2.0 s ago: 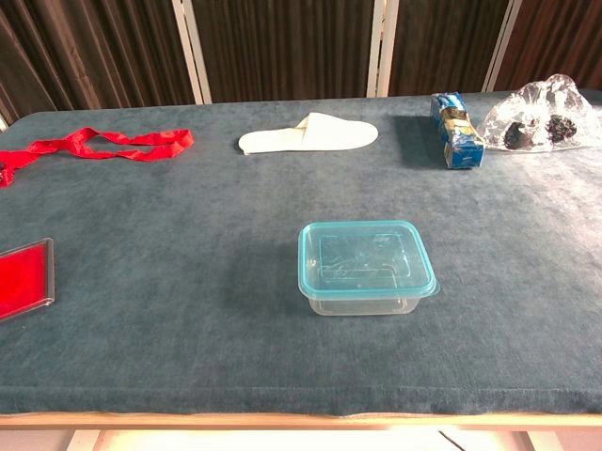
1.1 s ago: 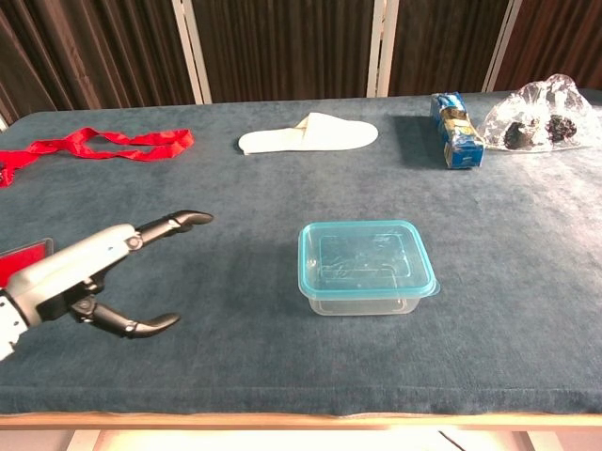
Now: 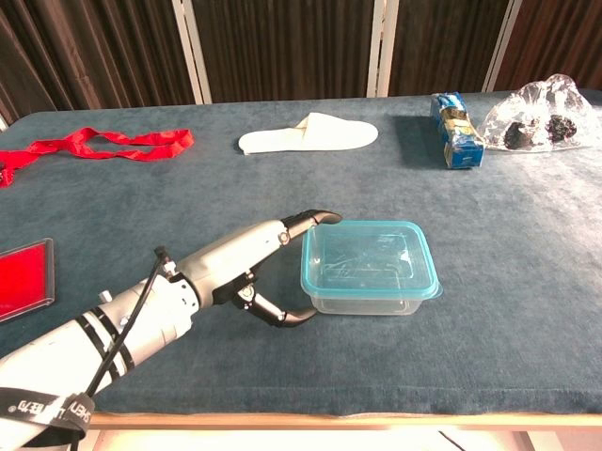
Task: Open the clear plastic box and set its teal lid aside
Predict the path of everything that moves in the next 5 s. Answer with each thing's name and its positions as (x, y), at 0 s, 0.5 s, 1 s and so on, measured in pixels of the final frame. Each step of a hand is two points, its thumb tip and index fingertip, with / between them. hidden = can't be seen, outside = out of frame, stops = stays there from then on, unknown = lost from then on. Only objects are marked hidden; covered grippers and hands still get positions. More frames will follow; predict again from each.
clear plastic box: (367, 270) (371, 266) (373, 262) (358, 258) (293, 242) (223, 244) (218, 245) (219, 248) (226, 244) (231, 244) (245, 255)
teal lid: (368, 260) (372, 257) (373, 254) (360, 249) (296, 232) (223, 233) (218, 233) (218, 239) (226, 235) (231, 235) (245, 245)
left robot hand: (316, 310)/(341, 218) (331, 297)/(351, 207) (337, 293)/(354, 205) (323, 284)/(338, 233) (260, 266)/(273, 222) (187, 271)/(203, 222) (177, 279)/(199, 199) (185, 279)/(208, 197) (208, 272)/(231, 190) (215, 271)/(233, 198) (228, 282)/(245, 221)

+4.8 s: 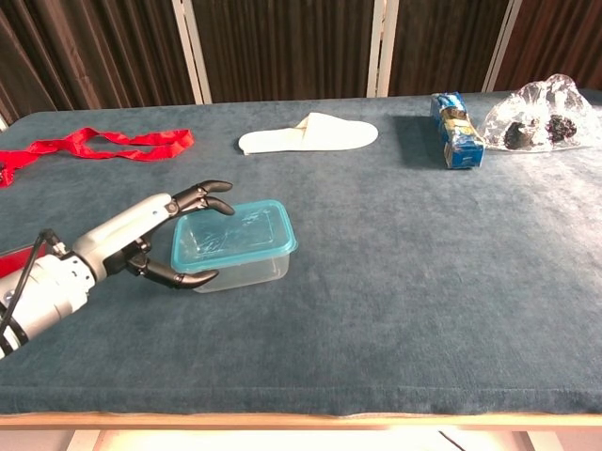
clear plastic box: (234, 247) (262, 267) (284, 284) stops
teal lid: (234, 237) (262, 257) (284, 273) stops
left robot hand: (218, 272)/(233, 213) (243, 295)/(262, 232) (263, 315)/(286, 247) (265, 317)/(288, 248) stops
right robot hand: outside outside (402, 317)/(375, 276) (352, 307)/(336, 277) (344, 316)/(330, 288) (340, 314)/(328, 287) (337, 314)/(326, 287) (340, 311)/(328, 283) (342, 307)/(329, 278) (339, 301)/(327, 272) (334, 295)/(324, 268)

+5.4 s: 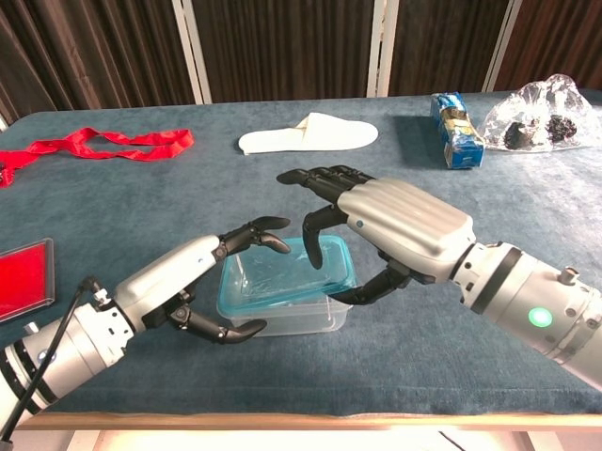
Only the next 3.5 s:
teal lid: (287, 273) (286, 270) (284, 259) (291, 232) (321, 192) (451, 207) (458, 242) (458, 247)
left robot hand: (266, 322)/(290, 252) (265, 323)/(290, 251) (265, 318)/(290, 237) (251, 289)/(276, 188) (205, 258)/(228, 156) (130, 263)/(151, 164) (89, 256)/(106, 160) outside
right robot hand: (327, 293)/(318, 268) (322, 283)/(325, 272) (320, 264)/(326, 254) (325, 241)/(334, 231) (357, 201)/(367, 192) (479, 215)/(488, 208) (508, 281)/(457, 211) outside

